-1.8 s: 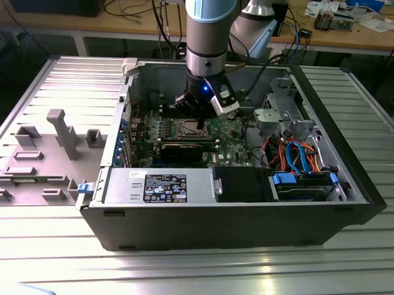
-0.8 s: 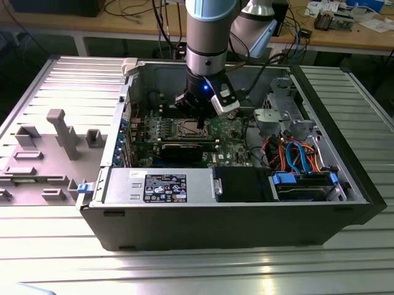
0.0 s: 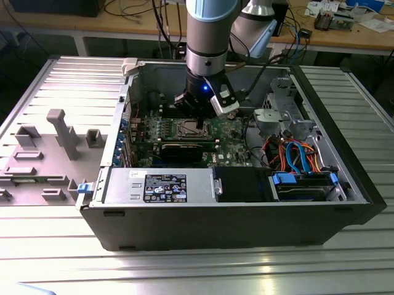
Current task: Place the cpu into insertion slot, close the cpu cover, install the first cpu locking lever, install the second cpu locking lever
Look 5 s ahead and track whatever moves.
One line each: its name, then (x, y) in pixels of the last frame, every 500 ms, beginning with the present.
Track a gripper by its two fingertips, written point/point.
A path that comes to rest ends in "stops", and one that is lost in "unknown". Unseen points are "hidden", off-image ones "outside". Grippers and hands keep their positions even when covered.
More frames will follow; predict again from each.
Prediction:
gripper: (200, 126)/(199, 126) (198, 128)/(198, 128) (196, 130)/(196, 130) (195, 130)/(194, 130) (195, 130)/(194, 130) (195, 130)/(194, 130) (194, 131)/(194, 131) (192, 132)/(192, 132) (188, 132)/(188, 132) stops

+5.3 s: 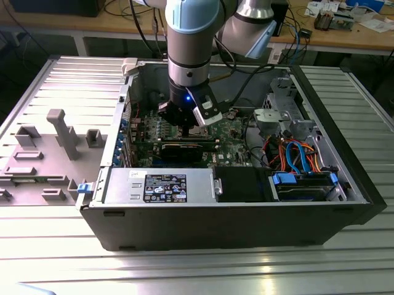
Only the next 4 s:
gripper: (186, 133)/(186, 133) (186, 133)/(186, 133) (186, 133)/(185, 133) (184, 134)/(184, 134) (177, 137)/(177, 137) stops

